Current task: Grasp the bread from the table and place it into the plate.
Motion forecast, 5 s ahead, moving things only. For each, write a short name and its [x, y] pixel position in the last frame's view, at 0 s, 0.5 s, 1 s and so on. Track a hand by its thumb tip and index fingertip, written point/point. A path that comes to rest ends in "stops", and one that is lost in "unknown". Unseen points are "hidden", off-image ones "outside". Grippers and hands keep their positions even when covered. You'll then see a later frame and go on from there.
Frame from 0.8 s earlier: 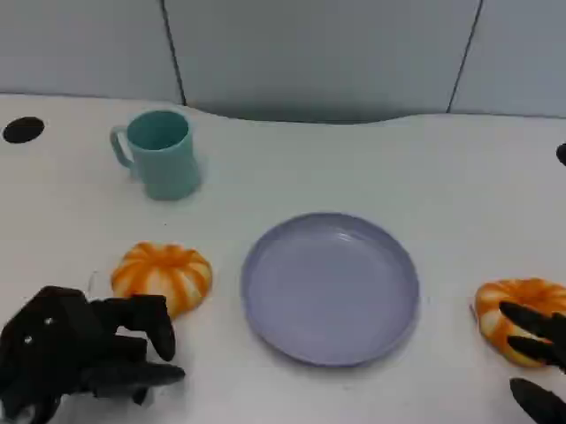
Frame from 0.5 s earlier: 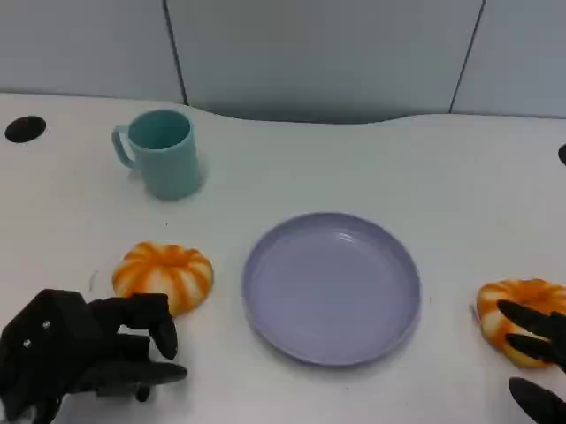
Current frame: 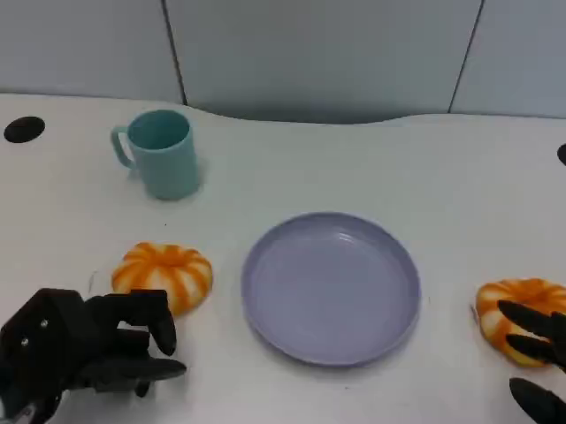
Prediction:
orange striped bread: [162, 279] [162, 279] [162, 279] [162, 279] [162, 278] [163, 274] [163, 269] [170, 247] [203, 218] [280, 226] [322, 265]
left robot hand: [186, 368]/[169, 353] [180, 309]/[190, 276] [167, 306]/[199, 246] [156, 303]/[205, 226] [151, 301]/[195, 242] [153, 299]/[190, 241] [154, 294]/[180, 242] [162, 271]/[180, 223] [198, 244]/[208, 196] [269, 254]/[281, 202] [310, 293]/[331, 248]
right robot hand: [510, 381]/[498, 304] [502, 375]/[491, 299] [499, 377]/[488, 300] [498, 378]/[487, 301] [504, 378]/[494, 299] [512, 376]/[505, 296] [513, 374]/[506, 292] [513, 373]/[506, 291] stops

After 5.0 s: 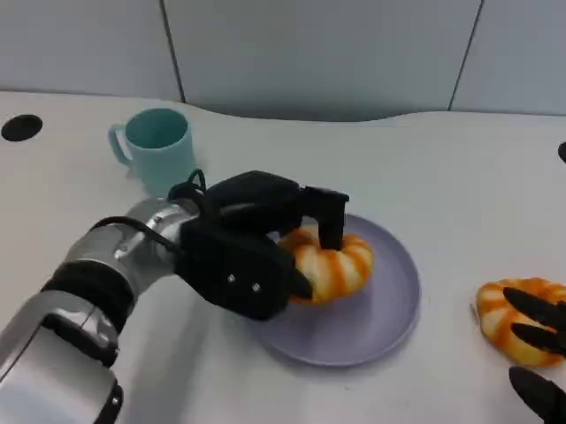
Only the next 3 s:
orange striped bread: [322, 265] [317, 275] [310, 281] [303, 287] stops
left robot hand: [310, 293]/[331, 248] [290, 292]/[341, 265] [254, 275]/[306, 220] [218, 258]/[272, 174] [202, 273]/[241, 196] [200, 310]/[213, 263] [198, 348]/[185, 330]
right robot hand: [509, 370]/[503, 291] [508, 372]/[502, 292] [509, 373]/[503, 293] [510, 374]/[504, 295] [515, 376]/[508, 296] [522, 378]/[515, 299] [529, 380]/[522, 301]

